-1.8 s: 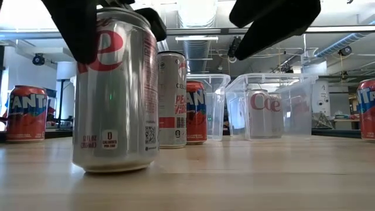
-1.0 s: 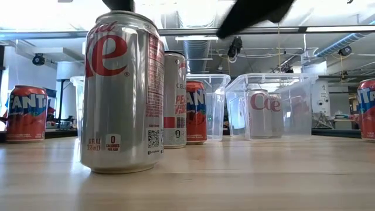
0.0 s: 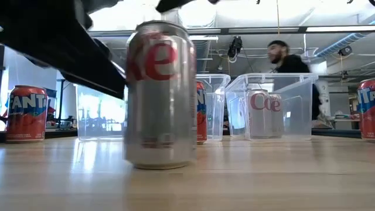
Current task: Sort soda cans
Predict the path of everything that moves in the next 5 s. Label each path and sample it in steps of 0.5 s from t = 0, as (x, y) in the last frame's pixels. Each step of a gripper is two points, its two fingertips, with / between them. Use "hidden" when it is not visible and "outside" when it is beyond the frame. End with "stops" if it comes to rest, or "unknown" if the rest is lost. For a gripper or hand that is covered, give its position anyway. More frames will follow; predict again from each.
silver Diet Coke can: (161, 96) (172, 97) (172, 97) (175, 91) (209, 10) (263, 35) (281, 60) (285, 84) (285, 99) (286, 110) (287, 113)
robot's left gripper: (131, 97)/(121, 86) (154, 99)/(151, 86) (150, 99)/(144, 86) (139, 102)/(125, 93) (117, 70)/(79, 37) (148, 61)/outside (130, 54)/(86, 17) (148, 12)/outside (147, 14)/outside (145, 8)/outside (131, 7)/outside
robot's right gripper: outside/(157, 3) (159, 17)/(170, 46) (149, 65)/(163, 82) (150, 68)/(163, 83) outside (253, 18)/(258, 22) (270, 53)/(276, 57) (274, 78)/(280, 78) (267, 93)/(281, 92) (265, 98)/(281, 96) (238, 47)/(250, 54)

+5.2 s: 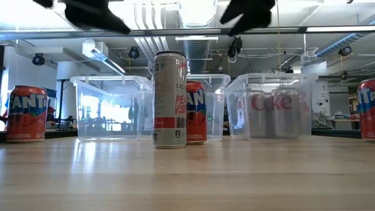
slim white Celsius can: (170, 100) (170, 100) (170, 100) (170, 100) (165, 80) hidden hidden hidden hidden hidden hidden
robot's left gripper: (127, 29)/(104, 6) (126, 61)/(115, 40) (121, 76)/(111, 54) (113, 95)/(105, 85) (106, 108)/(96, 101) (104, 113)/(93, 108) (104, 127)/(95, 127) (106, 125)/(97, 125) (112, 113)/(102, 110) (118, 51)/(107, 35) (149, 23)/(147, 1)
robot's right gripper: (223, 27)/(231, 38) (188, 13)/(183, 28) (172, 44)/(162, 57) (170, 63)/(160, 73) (168, 69)/(164, 77) outside (184, 33)/(188, 37) (181, 91)/(189, 92) (177, 97)/(188, 98) (180, 51)/(191, 56) outside/(244, 4)

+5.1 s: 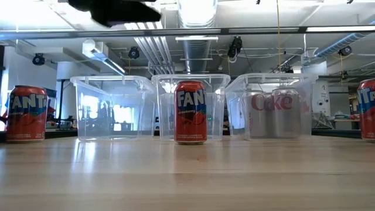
slim white Celsius can: hidden hidden hidden hidden hidden hidden (323, 15) (203, 25) (206, 74) (205, 103) (204, 110)
robot's left gripper: (159, 17)/outside outside (232, 8)/outside (222, 45)/(231, 41) (222, 47)/(231, 42) (216, 50)/(222, 49) (178, 20)/outside outside (107, 26)/(72, 5) (108, 27)/(80, 3) (106, 26)/outside
robot's right gripper: outside outside outside outside outside outside outside outside/(213, 5) (209, 57)/(209, 59) (208, 88)/(208, 88) (203, 90)/(204, 92)

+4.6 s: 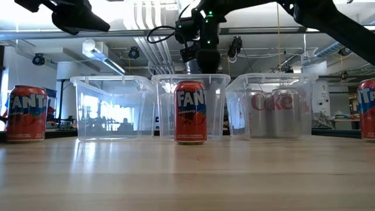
slim white Celsius can: hidden hidden hidden hidden hidden hidden hidden hidden (7, 46) (42, 41) (100, 34)
robot's left gripper: (107, 28)/(79, 3) (106, 24)/outside (100, 13)/outside (69, 23)/outside (10, 46)/outside (7, 48)/outside outside outside outside outside outside
robot's right gripper: (207, 90)/(208, 90) (203, 91)/(203, 92) (201, 94)/(202, 95) (207, 62)/(209, 64) (209, 6)/(208, 14) outside/(212, 13) (205, 24)/(205, 37) (199, 23)/(199, 36) (200, 19)/(199, 32) (210, 13)/(206, 26) (225, 16)/(218, 29)

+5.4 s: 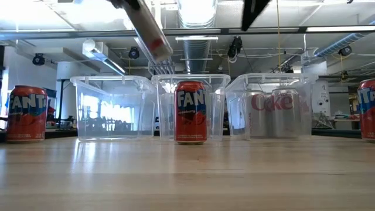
slim white Celsius can: (147, 28) (160, 51) (173, 74) (178, 93) (179, 107) (179, 111) stops
robot's left gripper: (141, 16)/(139, 9) (166, 43)/(164, 38) (175, 62)/(173, 57) (179, 80)/(179, 76) (180, 89)/(181, 85) (180, 92)/(180, 89) (179, 88)/(179, 83) (180, 54)/(181, 42) (138, 13)/outside outside outside
robot's right gripper: (253, 13)/(242, 29) (273, 32)/(260, 43) (271, 18)/(256, 36) (269, 23)/(254, 39) (276, 38)/(259, 50) (279, 37)/(261, 49) (281, 35)/(262, 48) (274, 34)/(258, 46) (255, 25)/(242, 42) outside/(214, 29) outside/(204, 19)

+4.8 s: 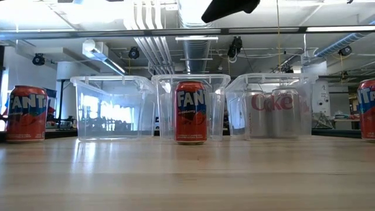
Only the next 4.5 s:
slim white Celsius can: hidden hidden hidden hidden hidden hidden (38, 27) (161, 1) (175, 24) (189, 47)
robot's left gripper: outside outside outside outside outside outside outside outside (160, 19)/(161, 13) (179, 37)/(178, 31)
robot's right gripper: outside/(205, 20) outside/(202, 22) outside/(198, 18) outside/(196, 16) outside/(196, 16) outside/(205, 10) outside outside outside outside/(252, 4)

